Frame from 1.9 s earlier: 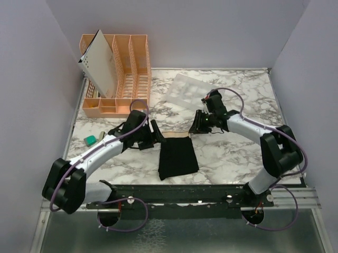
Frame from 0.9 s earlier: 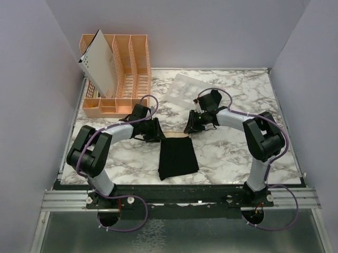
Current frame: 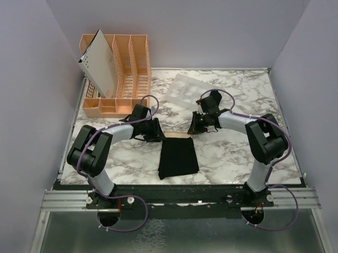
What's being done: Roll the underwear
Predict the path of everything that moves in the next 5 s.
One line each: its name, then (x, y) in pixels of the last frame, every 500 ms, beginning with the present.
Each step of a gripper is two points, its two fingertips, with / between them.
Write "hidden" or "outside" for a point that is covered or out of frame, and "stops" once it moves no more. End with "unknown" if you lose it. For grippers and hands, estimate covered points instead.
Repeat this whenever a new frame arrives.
robot's left gripper: (160, 140)/(165, 139) (161, 135)/(168, 133) (175, 138)/(179, 137) (173, 139)/(176, 138) (173, 135)/(179, 134) (172, 148)/(178, 146) (171, 151)/(177, 149) (170, 149)/(177, 148) (167, 151)/(174, 150) (163, 145)/(170, 143) (162, 143)/(170, 140)
robot's right gripper: (189, 133)/(189, 133) (192, 130)/(192, 130) (192, 128)/(192, 128) (186, 136)/(186, 136) (186, 133)/(187, 133) (177, 129)/(177, 129) (179, 127)/(179, 127) (179, 126)/(180, 126) (182, 145)/(183, 145) (180, 147)/(181, 148) (181, 164)/(183, 164)

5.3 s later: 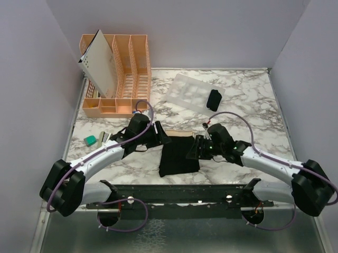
black underwear with beige waistband: (179, 153) (179, 153) (179, 153) (179, 153) (179, 153) (180, 152) (178, 152) (174, 154) stops
robot's left gripper: (162, 143)/(171, 140) (163, 144)/(171, 142) (160, 149)/(170, 146) (157, 156)/(166, 153) (156, 156)/(166, 153) (155, 154)/(164, 152) (151, 152)/(160, 149) (152, 153)/(159, 150) (162, 146)/(166, 144) (172, 128)/(179, 126) (180, 132)/(190, 131)
robot's right gripper: (187, 156)/(193, 157) (197, 166)/(204, 168) (194, 152)/(200, 154) (192, 151)/(195, 152) (193, 150)/(193, 150) (192, 143)/(192, 143) (182, 143)/(182, 143) (171, 144)/(171, 144) (185, 148)/(185, 148) (189, 148)/(196, 149) (192, 161)/(199, 163)

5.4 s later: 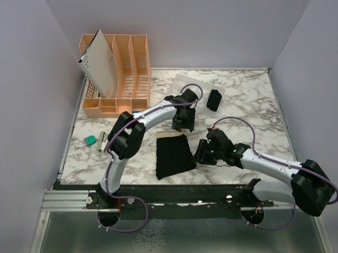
black underwear with beige waistband: (173, 154) (173, 154) (173, 154) (173, 154) (174, 154) (177, 154) (179, 151) (174, 152) (169, 156) (169, 158) (168, 159)
robot's left gripper: (180, 131)/(191, 131) (179, 133)/(189, 134) (180, 134)/(186, 135) (181, 134)/(184, 135) (182, 134)/(184, 134) (182, 131)/(183, 131) (182, 126)/(183, 126) (169, 125)/(170, 124) (163, 132)/(164, 131) (157, 140)/(158, 139) (153, 142)/(154, 141)
robot's right gripper: (192, 160)/(199, 162) (192, 163)/(199, 164) (192, 166)/(199, 167) (189, 164)/(196, 165) (192, 163)/(194, 164) (198, 160)/(198, 160) (198, 151)/(198, 151) (189, 155)/(189, 155) (182, 161)/(182, 161) (182, 168)/(182, 168) (179, 170)/(179, 170)

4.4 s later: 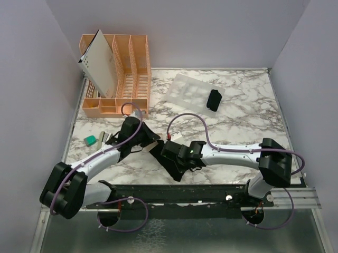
black underwear with beige waistband: (169, 158) (169, 159) (165, 160) (161, 162) (162, 163) (163, 163) (164, 161) stops
robot's left gripper: (158, 137)/(159, 137) (154, 143)/(155, 142) (148, 143)/(148, 142) (142, 148)/(143, 146) (139, 157)/(140, 156) (139, 157)/(140, 156) (143, 152)/(143, 152) (144, 149)/(144, 149) stops
robot's right gripper: (182, 166)/(182, 166) (180, 170)/(180, 170) (179, 169)/(179, 169) (177, 170)/(177, 170) (178, 172)/(178, 172) (178, 172)/(178, 172) (176, 166)/(177, 166) (177, 171)/(177, 171) (172, 179)/(178, 174) (169, 162)/(173, 160) (167, 166)/(167, 166)

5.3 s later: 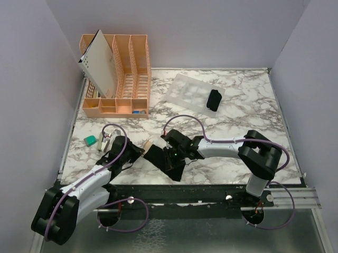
black underwear with beige waistband: (165, 161) (165, 161) (165, 161) (165, 161) (165, 161) (167, 160) (170, 159) (170, 158) (170, 157) stops
robot's left gripper: (142, 150)/(143, 150) (137, 154)/(142, 147) (137, 156)/(144, 149) (136, 158)/(143, 150) (140, 153)/(142, 151) (143, 148)/(143, 147) (151, 142)/(152, 142) (151, 141)/(152, 140) (152, 141)/(152, 140) (152, 141)/(153, 140) (145, 141)/(153, 135)
robot's right gripper: (167, 170)/(167, 170) (167, 170)/(167, 170) (167, 170)/(167, 170) (167, 170)/(167, 170) (167, 170)/(167, 170) (165, 168)/(169, 167) (161, 139)/(161, 139) (157, 140)/(157, 140) (160, 140)/(160, 140) (167, 151)/(168, 151) (162, 155)/(167, 153)

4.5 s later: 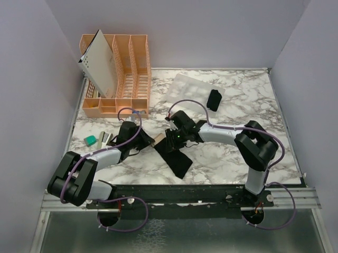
black underwear with beige waistband: (172, 156) (172, 156) (172, 156) (173, 152) (173, 144) (174, 141) (176, 142) (177, 143) (181, 149) stops
robot's left gripper: (151, 141)/(154, 140) (141, 140)/(150, 133) (128, 141)/(140, 130) (132, 138)/(144, 128) (152, 123)/(164, 120) (160, 127)/(172, 128) (161, 137)/(171, 136) (163, 150)/(173, 147) (171, 161)/(182, 157) (163, 159)/(175, 154) (159, 157)/(171, 150)
robot's right gripper: (166, 151)/(169, 151) (161, 163)/(166, 161) (161, 182)/(167, 179) (171, 169)/(181, 166) (177, 153)/(188, 154) (178, 148)/(189, 151) (181, 141)/(192, 146) (181, 137)/(193, 141) (181, 135)/(193, 138) (187, 150)/(198, 155) (184, 164)/(191, 169)

